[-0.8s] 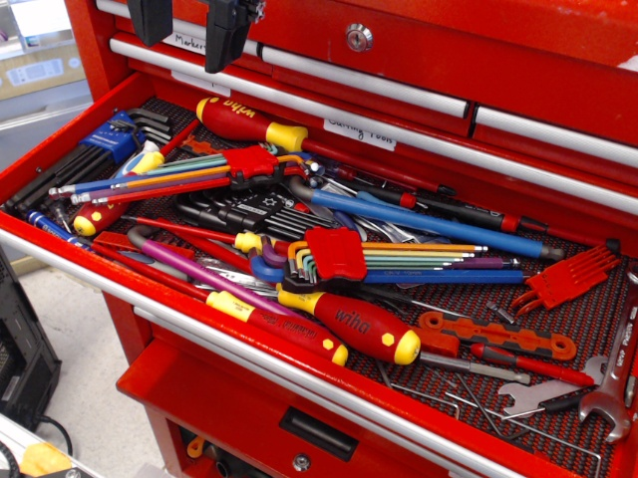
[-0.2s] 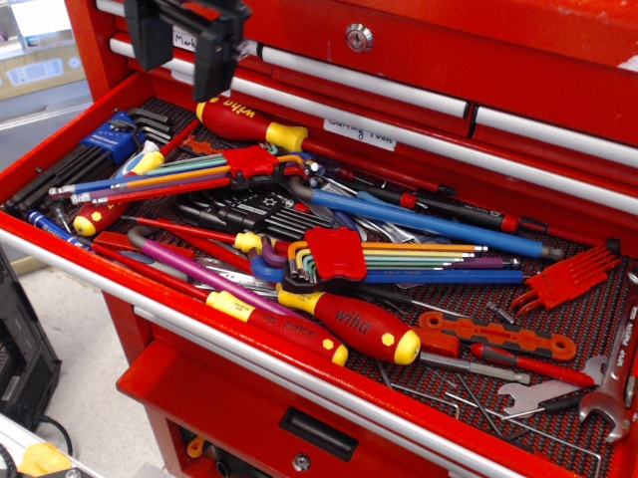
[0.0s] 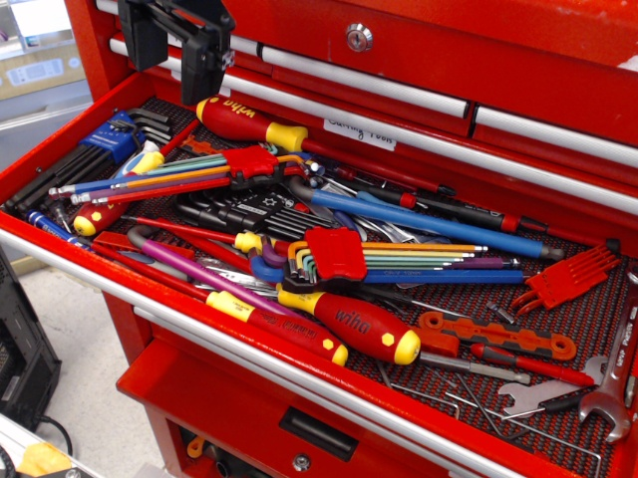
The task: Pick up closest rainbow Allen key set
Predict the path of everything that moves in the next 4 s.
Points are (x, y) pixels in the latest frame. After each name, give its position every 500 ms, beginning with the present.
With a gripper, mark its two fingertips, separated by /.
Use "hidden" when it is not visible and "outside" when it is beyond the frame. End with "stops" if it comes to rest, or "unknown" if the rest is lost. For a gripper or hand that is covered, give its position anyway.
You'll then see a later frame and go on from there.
rainbow Allen key set with red holder: (202, 174) (202, 174) (202, 174) (202, 174) (202, 174) (205, 180) (208, 190) (205, 176) (188, 130)
black robot gripper: (147, 67)/(194, 103) (146, 101)/(188, 134) (148, 133)/(184, 165) (154, 156)/(187, 189) (160, 173)/(190, 208) (166, 183)/(194, 218) (173, 191)/(197, 224) (177, 178)/(197, 208) (164, 123)/(176, 151)

